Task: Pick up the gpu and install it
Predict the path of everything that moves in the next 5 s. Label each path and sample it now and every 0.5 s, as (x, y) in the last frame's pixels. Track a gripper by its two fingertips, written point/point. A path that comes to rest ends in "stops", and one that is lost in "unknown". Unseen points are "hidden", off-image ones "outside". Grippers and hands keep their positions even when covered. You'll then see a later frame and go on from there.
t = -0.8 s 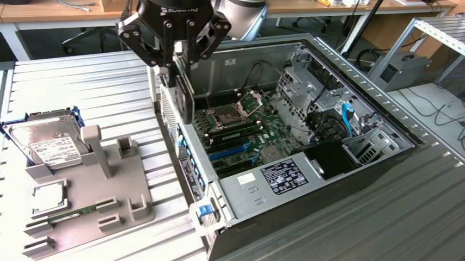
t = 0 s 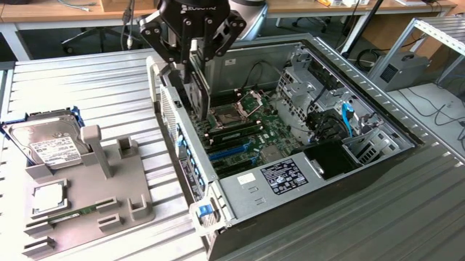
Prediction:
graphics card: (198, 82) (206, 80) (214, 77) (222, 75) (232, 72) (242, 69) (252, 66) (261, 63) (270, 61) (279, 58) (287, 55)
gripper: (199, 77)/(188, 79) (209, 74)/(198, 76) (218, 72)/(208, 74) (228, 70)/(218, 71) (241, 67)/(231, 68) (250, 65)/(240, 66) (263, 62)/(254, 63) (271, 59)/(263, 61) (279, 57)/(271, 59) (287, 55)/(279, 56) (294, 53)/(286, 54)

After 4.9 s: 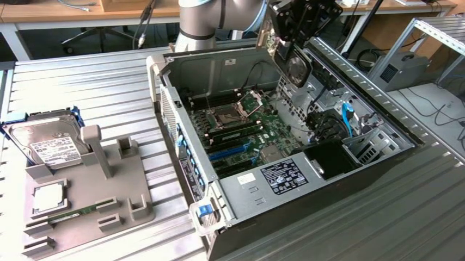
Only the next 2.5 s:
graphics card: (286, 56) (292, 53) (297, 51) (302, 49) (305, 48) (307, 47)
gripper: (293, 53)/(285, 55) (299, 52)/(291, 53) (305, 50)/(298, 51) (309, 49)/(302, 50) (312, 48)/(305, 49) (314, 48)/(307, 49)

